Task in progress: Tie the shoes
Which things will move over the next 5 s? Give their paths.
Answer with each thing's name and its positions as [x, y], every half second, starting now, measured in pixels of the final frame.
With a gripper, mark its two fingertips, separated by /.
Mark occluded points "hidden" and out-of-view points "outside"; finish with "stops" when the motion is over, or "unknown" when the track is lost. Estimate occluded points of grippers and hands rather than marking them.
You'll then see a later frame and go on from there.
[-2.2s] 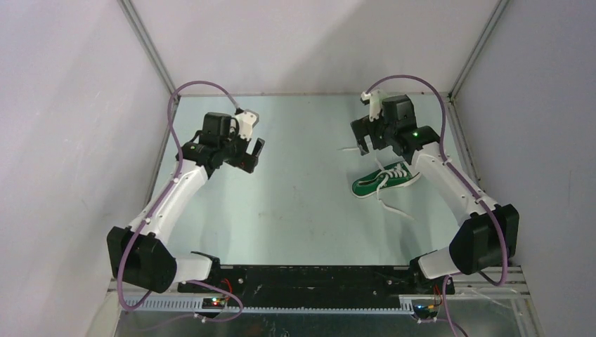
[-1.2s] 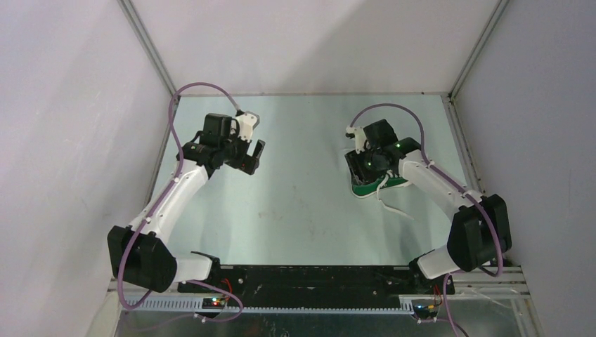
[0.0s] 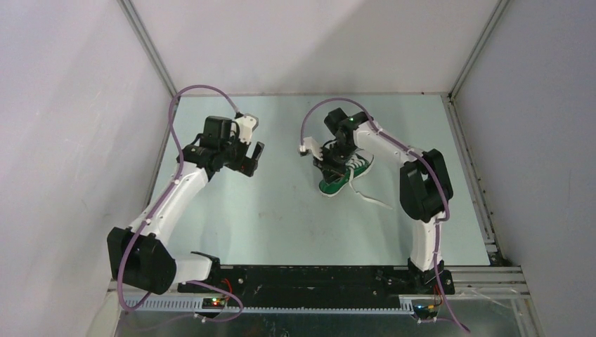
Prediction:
white shoelace: [357, 181] [357, 178] [354, 175] [354, 175] [353, 174] [350, 169] [349, 161] [350, 162] [352, 161] [353, 162] [353, 166]
robot's left gripper: [233, 155]/[256, 166] [241, 153]/[262, 160] [239, 129]/[262, 135] [241, 129]/[263, 134] [243, 129]/[265, 134] [270, 107]/[288, 114] [316, 120]/[328, 131] [335, 127]/[342, 133] [343, 132]/[346, 135] [348, 133]/[351, 136] [352, 142]/[352, 142]
robot's right gripper: [325, 184]/[325, 184] [349, 208]/[346, 199] [329, 123]/[333, 118] [326, 144]/[332, 134] [330, 145]/[330, 145] [322, 105]/[322, 105] [325, 100]/[325, 100] [336, 106]/[336, 106] [343, 102]/[343, 102] [346, 104]/[346, 104] [349, 104]/[349, 104]

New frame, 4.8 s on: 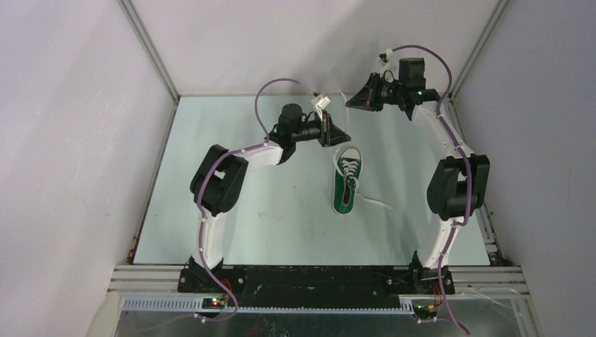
white shoelace: [353, 162] [354, 172] [354, 177] [354, 178] [353, 176] [349, 167] stops
robot's left gripper: [350, 137]/[351, 138] [352, 144]/[352, 144] [341, 148]/[341, 148] [338, 153]/[338, 153] [338, 154]/[338, 154] [337, 158]/[337, 158] [343, 157]/[343, 157] [353, 153]/[355, 158] [358, 148]/[358, 149] [354, 154]/[354, 154] [350, 153]/[350, 153]
robot's right gripper: [347, 105]/[347, 105] [349, 105]/[352, 107] [388, 176]/[393, 172] [389, 205]/[391, 197] [387, 204]/[387, 202] [385, 151]/[385, 151] [359, 139]/[359, 139] [353, 133]/[353, 133] [351, 133]/[351, 133] [369, 139]/[373, 135] [347, 160]/[349, 156]

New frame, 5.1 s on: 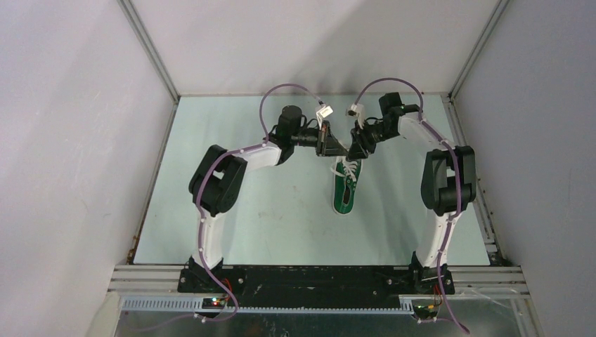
robot's left gripper: [349, 154]/[349, 154] [348, 156]/[348, 156] [345, 154]/[345, 154] [344, 154]/[344, 154] [345, 155]/[345, 155] [347, 150]/[347, 150] [344, 153]/[344, 153] [364, 165]/[364, 165] [362, 158]/[362, 158] [362, 170]/[362, 170] [347, 166]/[347, 166]
robot's right gripper: [346, 159]/[348, 154] [341, 158]/[342, 154] [347, 152]/[347, 152] [350, 151]/[352, 148] [341, 159]/[343, 153] [335, 157]/[335, 157] [356, 154]/[356, 154] [376, 158]/[377, 157] [370, 163]/[371, 161] [375, 162]/[378, 160] [358, 171]/[361, 167]

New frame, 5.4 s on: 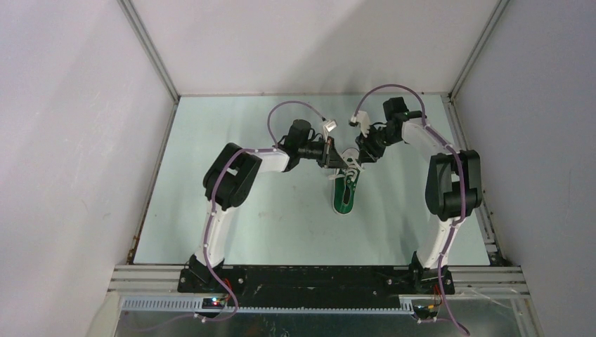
robot's left gripper: [347, 166]/[347, 166] [347, 166]/[347, 166] [351, 159]/[351, 159] [350, 155]/[350, 155] [351, 156]/[351, 156] [353, 156]/[353, 156] [354, 155]/[354, 155] [354, 156]/[354, 156] [356, 152]/[356, 152] [354, 157]/[354, 157] [352, 160]/[352, 160]
robot's right gripper: [359, 161]/[361, 156] [357, 166]/[358, 163] [363, 154]/[363, 154] [354, 159]/[354, 159] [342, 168]/[342, 168] [343, 160]/[343, 160] [340, 165]/[340, 165] [344, 167]/[344, 167] [344, 167]/[344, 167] [350, 175]/[349, 172] [367, 174]/[364, 165]

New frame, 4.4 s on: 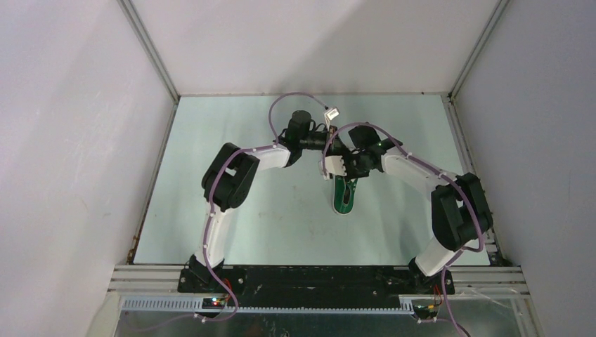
white shoelace: [346, 169] [346, 170] [346, 170] [346, 170] [346, 170] [346, 170] [346, 169] [359, 171] [361, 175] [357, 177] [354, 178]
robot's left gripper: [354, 156]/[354, 156] [352, 160]/[352, 160] [351, 161]/[351, 161] [349, 161]/[349, 161] [342, 158]/[343, 159] [338, 155]/[344, 155] [337, 156]/[337, 156] [326, 156]/[326, 156] [303, 171]/[303, 171] [287, 155]/[287, 155] [287, 161]/[287, 161]
robot's right gripper: [349, 174]/[349, 172] [368, 173]/[365, 164] [360, 181]/[357, 172] [363, 170]/[363, 170] [375, 175]/[375, 175] [371, 179]/[371, 179] [374, 178]/[374, 178] [421, 172]/[421, 172] [435, 196]/[435, 196] [443, 202]/[443, 202] [435, 205]/[435, 205]

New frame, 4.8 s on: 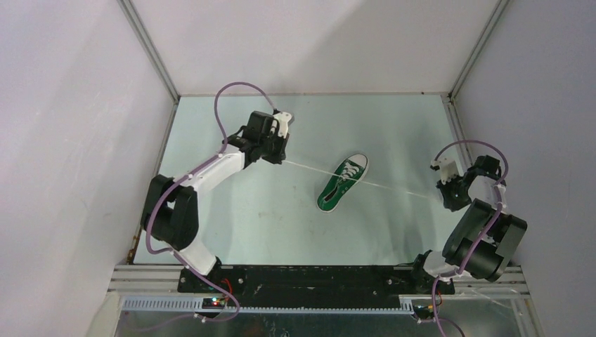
robot's left gripper: [284, 157]/[284, 157] [310, 176]/[310, 176] [331, 188]/[331, 188] [300, 168]/[303, 169] [320, 165]/[325, 175] [338, 174]/[341, 182] [342, 175]/[342, 175] [338, 175]/[338, 175] [321, 185]/[322, 186] [342, 168]/[344, 178] [344, 182]/[345, 183]
robot's right gripper: [445, 205]/[445, 205] [389, 203]/[389, 203] [358, 165]/[358, 165] [389, 167]/[390, 166] [362, 175]/[365, 167] [353, 176]/[356, 170] [352, 177]/[352, 177] [357, 175]/[357, 175] [366, 178]/[366, 178] [360, 179]/[360, 179] [360, 178]/[360, 178]

